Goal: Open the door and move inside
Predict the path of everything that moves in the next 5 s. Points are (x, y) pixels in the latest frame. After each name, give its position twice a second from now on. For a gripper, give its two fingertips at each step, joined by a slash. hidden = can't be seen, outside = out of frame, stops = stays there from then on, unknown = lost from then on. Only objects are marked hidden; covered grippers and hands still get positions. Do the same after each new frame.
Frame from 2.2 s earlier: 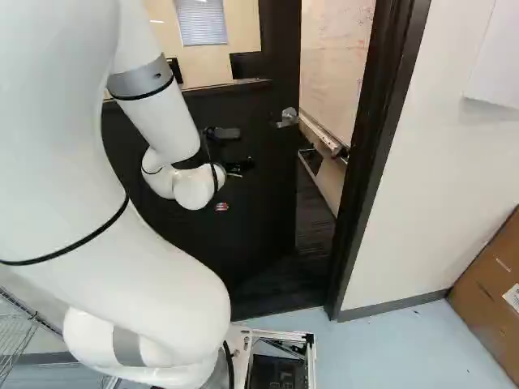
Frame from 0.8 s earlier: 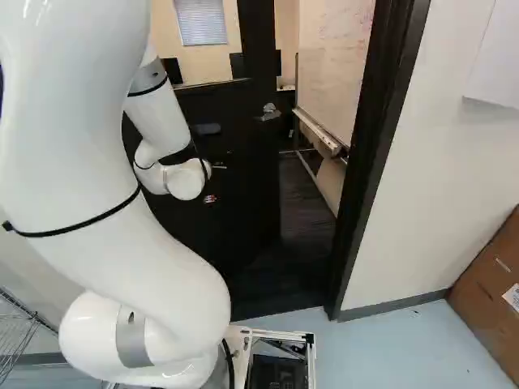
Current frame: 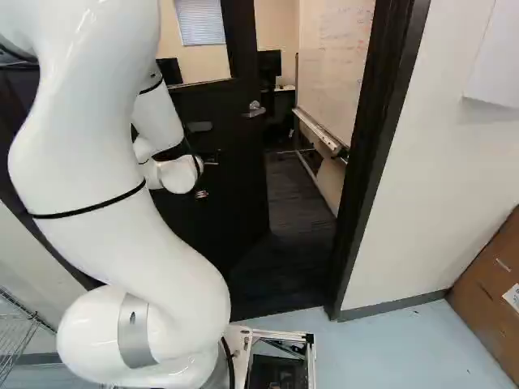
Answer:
dark door with window and silver handle: (180, 143) (174, 142) (167, 140) (161, 139) (152, 138) (145, 137) (137, 137) (131, 137) (124, 137) stops
black robot gripper: (178, 152)/(219, 150) (174, 150)/(214, 148) (170, 149)/(208, 147) (164, 147)/(200, 145) (157, 146)/(192, 144) (151, 144)/(185, 143) (143, 143)/(176, 141) (142, 143)/(175, 141) (141, 143)/(174, 141) (147, 144)/(182, 142) (154, 145)/(191, 143)

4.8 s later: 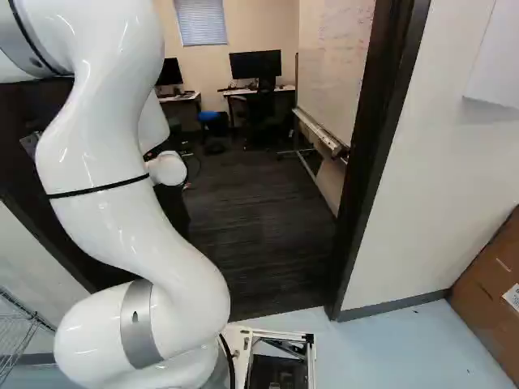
dark door with window and silver handle: (125, 137) (124, 137) (124, 137) (124, 137) (124, 137) (124, 137) (124, 137) (124, 137) (125, 139) (117, 143) (109, 150)
black robot gripper: (151, 144)/(187, 142) (158, 146)/(197, 144) (163, 147)/(204, 145) (172, 151)/(217, 148) (182, 160)/(234, 157) (187, 173)/(248, 170) (188, 180)/(254, 178) (189, 185)/(258, 182) stops

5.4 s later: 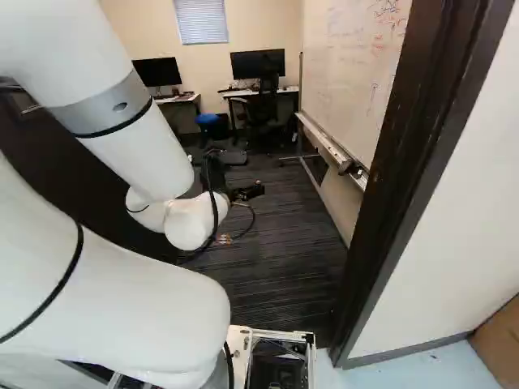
dark door with window and silver handle: (102, 156) (101, 170) (99, 185) (82, 202) (67, 225) (53, 247) (33, 277) (19, 308) (16, 344) (27, 372) (24, 377)

